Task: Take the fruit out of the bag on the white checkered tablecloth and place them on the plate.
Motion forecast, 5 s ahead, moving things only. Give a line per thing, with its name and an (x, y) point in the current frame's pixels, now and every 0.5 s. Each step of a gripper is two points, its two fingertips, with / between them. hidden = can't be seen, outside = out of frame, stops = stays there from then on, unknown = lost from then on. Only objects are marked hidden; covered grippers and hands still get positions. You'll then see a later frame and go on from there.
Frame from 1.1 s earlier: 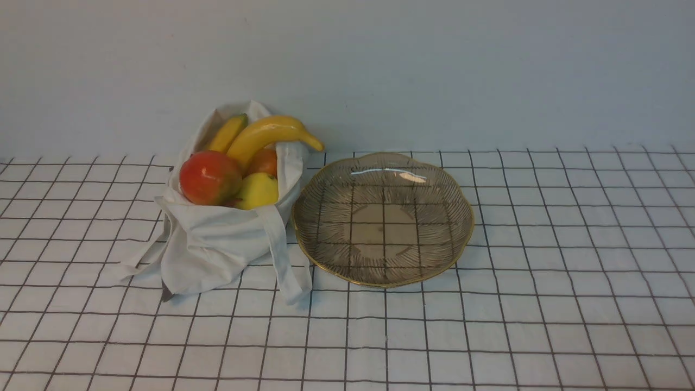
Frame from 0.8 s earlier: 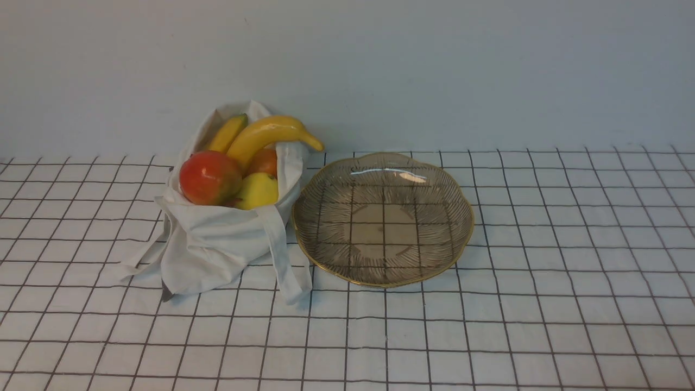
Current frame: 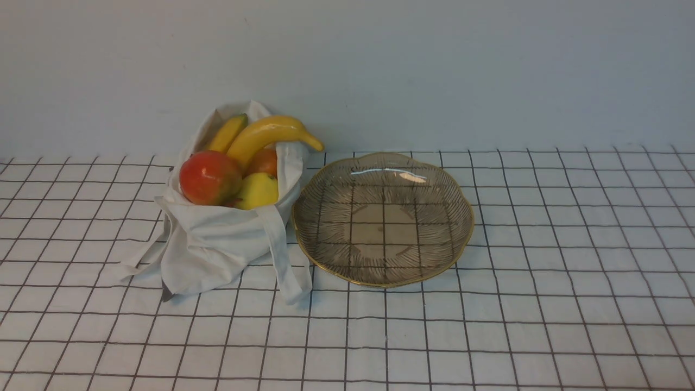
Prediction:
red and green round fruit: (211, 178) (211, 178) (211, 178) (211, 178) (211, 178) (213, 179) (216, 179) (222, 166) (263, 96) (380, 190) (395, 232)
robot's left gripper: outside outside outside (107, 366)/(107, 366) (127, 208)/(129, 208) (163, 169)/(211, 161) (190, 178)/(237, 166) (180, 162)/(226, 150) (224, 83)/(275, 67) (360, 188)/(406, 183) (356, 194)/(403, 188)

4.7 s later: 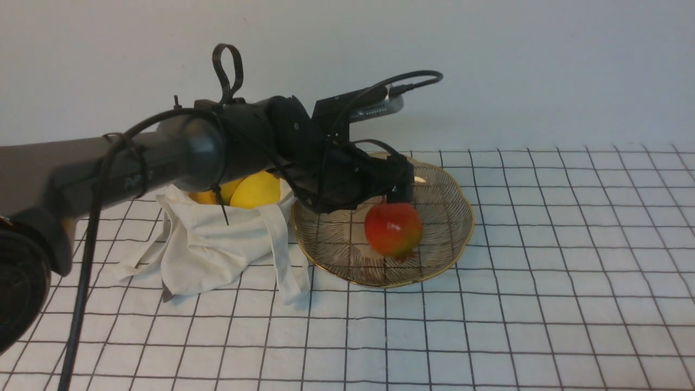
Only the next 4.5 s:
robot's left gripper: (361, 203)/(411, 196) (325, 157)/(340, 158) (136, 134)/(136, 134) (73, 346)/(73, 346) (91, 378)/(91, 378) outside outside outside stops

